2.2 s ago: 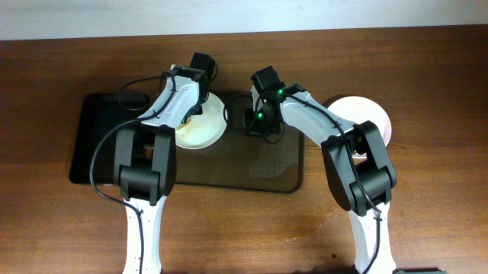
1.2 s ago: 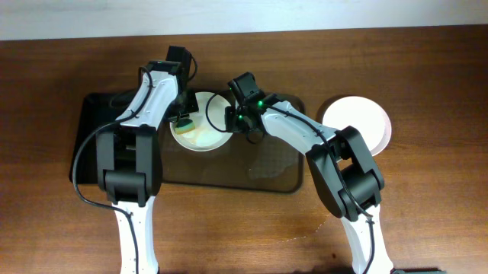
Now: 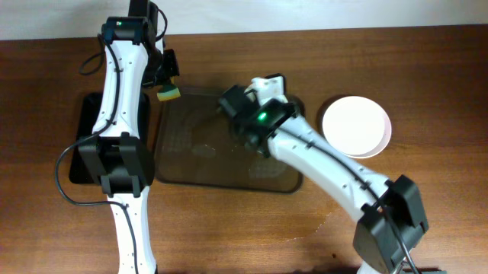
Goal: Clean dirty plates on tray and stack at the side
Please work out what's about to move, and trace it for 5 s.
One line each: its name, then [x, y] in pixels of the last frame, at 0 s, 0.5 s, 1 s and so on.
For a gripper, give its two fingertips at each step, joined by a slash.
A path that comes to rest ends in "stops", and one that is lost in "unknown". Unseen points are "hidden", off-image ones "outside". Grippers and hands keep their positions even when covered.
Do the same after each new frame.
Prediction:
white plate: hidden hidden [266, 113] [267, 121] [347, 103] [360, 113] [355, 123] stops
green and yellow sponge: [168, 91] [168, 91] [168, 92] [168, 92] [167, 92] [140, 92] [120, 108] [116, 135] [113, 139] stops
robot's left gripper: [169, 81]/[169, 81] [169, 82]/[169, 82] [169, 84]/[169, 84] [169, 84]/[169, 84] [168, 84]/[168, 84] [160, 80]/[160, 80] [114, 102]/[114, 102] [101, 130]/[133, 119] [96, 83]/[135, 69] stops
robot's right gripper: [291, 112]/[291, 112] [284, 112]/[284, 112] [287, 118]/[287, 118] [295, 124]/[295, 124] [394, 101]/[394, 101] [381, 123]/[398, 130] [324, 100]/[352, 108] [300, 102]/[328, 106] [324, 88]/[365, 91] [355, 99]/[406, 95] [351, 127]/[399, 118]

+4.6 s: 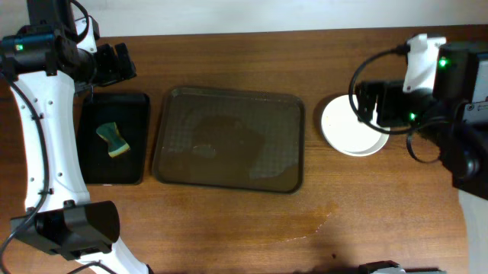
robot's left gripper: [95, 82]/[134, 68] [95, 82]/[135, 68] [96, 83]/[135, 68] [96, 83]/[135, 68] [87, 66]/[130, 57] [102, 133]/[149, 136] [118, 172]/[161, 175] stops
robot's right gripper: [357, 85]/[409, 79] [352, 145]/[398, 136] [339, 164]/[380, 156] [335, 169]/[374, 161] stops

